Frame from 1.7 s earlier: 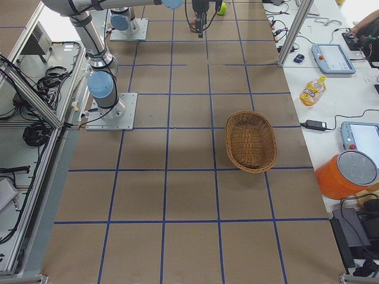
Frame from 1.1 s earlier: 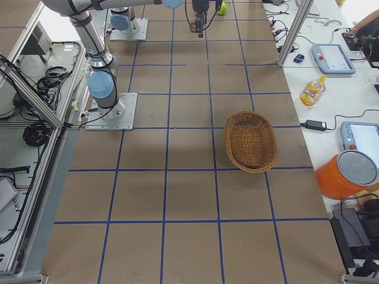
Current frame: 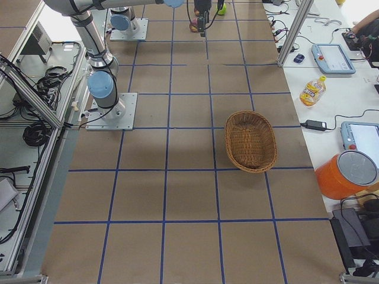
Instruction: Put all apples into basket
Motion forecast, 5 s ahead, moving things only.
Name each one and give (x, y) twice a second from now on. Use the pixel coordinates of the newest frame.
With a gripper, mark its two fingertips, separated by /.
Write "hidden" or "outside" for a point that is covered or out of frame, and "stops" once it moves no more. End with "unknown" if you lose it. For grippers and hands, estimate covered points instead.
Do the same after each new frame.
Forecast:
red and yellow apple: (194, 25) (194, 25) (194, 25) (194, 25) (195, 25) (195, 25) (196, 27) (198, 32) (195, 47) (192, 61) (191, 67)
robot's left gripper: outside outside outside (207, 3)/(202, 8) (201, 15)/(196, 21) (197, 21)/(194, 27) (200, 18)/(197, 23) (200, 29)/(199, 34) (194, 51)/(194, 55) (193, 60)/(194, 64) (204, 44)/(206, 47)

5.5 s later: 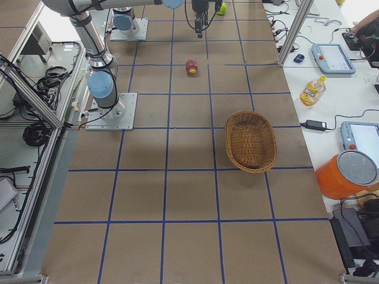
red and yellow apple: (191, 67) (191, 67) (191, 67) (191, 67) (191, 67) (191, 67) (192, 66) (211, 69) (230, 90) (240, 110) (248, 124)
dark red apple: hidden hidden hidden hidden hidden (198, 9) (198, 8) (200, 7) (203, 9) (204, 29) (200, 45)
robot's left gripper: (207, 18)/(207, 25) outside/(204, 7) outside/(203, 5) (204, 1)/(203, 7) (200, 3)/(202, 9) (198, 4)/(201, 9) (197, 5)/(201, 10) (197, 6)/(200, 11) (202, 5)/(204, 11) (205, 23)/(206, 29) (198, 47)/(201, 53)
robot's right gripper: (204, 25)/(200, 37) (206, 28)/(202, 41) (206, 43)/(204, 53) (202, 52)/(201, 61) (201, 56)/(201, 65) (193, 63)/(194, 72) (191, 65)/(192, 72) (210, 62)/(210, 69) (231, 86)/(232, 95) (242, 105)/(243, 115) (248, 122)/(249, 134)

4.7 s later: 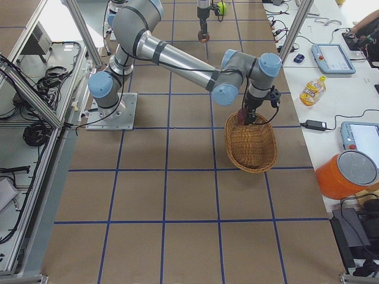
red and yellow apple: (244, 117) (251, 128) (257, 140) (260, 143) (261, 144) stops
dark red apple: (204, 36) (198, 50) (192, 65) (188, 68) (185, 68) (182, 67) (181, 67) (180, 67) (179, 67) (179, 67) (185, 65)
robot's left gripper: (203, 32)/(204, 38) (195, 56)/(198, 61) (195, 61)/(198, 66) (208, 44)/(211, 47) (212, 20)/(215, 24) (211, 5)/(210, 11) outside/(211, 1) outside/(219, 5) (224, 6)/(222, 11) stops
robot's right gripper: (245, 113)/(246, 124) (249, 122)/(251, 137) (239, 108)/(240, 124) (233, 71)/(237, 86) (215, 50)/(217, 61) (201, 47)/(201, 57) (195, 57)/(191, 67) (189, 59)/(184, 68) (187, 61)/(182, 70) (184, 62)/(179, 71) (182, 63)/(179, 72)

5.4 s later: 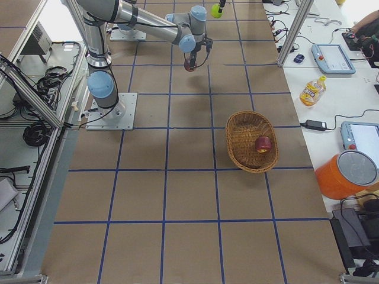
dark red apple: (190, 64) (215, 89) (240, 113) (245, 122) (242, 125) (239, 127) stops
green apple: (217, 11) hidden hidden hidden hidden (199, 69) (199, 69) (199, 69) (200, 69) (211, 68) (223, 68)
robot's left gripper: (220, 9)/(220, 13) (211, 28)/(212, 34) (202, 55)/(204, 62) (204, 62)/(207, 69) (217, 32)/(219, 39) outside outside stops
robot's right gripper: (192, 60)/(191, 70) (217, 74)/(220, 85) (242, 110)/(249, 122) (245, 117)/(254, 130) (239, 100)/(246, 115) (229, 60)/(230, 73) (215, 52)/(214, 61) (205, 60)/(204, 69) (200, 65)/(199, 74) (202, 67)/(201, 75) (222, 61)/(223, 72)

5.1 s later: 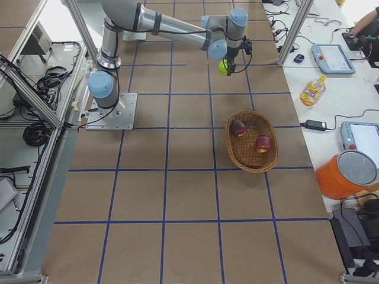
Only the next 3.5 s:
green apple: (226, 67) (237, 95) (249, 122) (250, 134) (247, 141) (246, 144) stops
robot's right gripper: (226, 65)/(229, 75) (241, 93)/(250, 103) (249, 120)/(262, 130) (242, 118)/(256, 130) (229, 81)/(239, 95) (213, 34)/(218, 46) (207, 21)/(210, 32) (210, 20)/(210, 31)

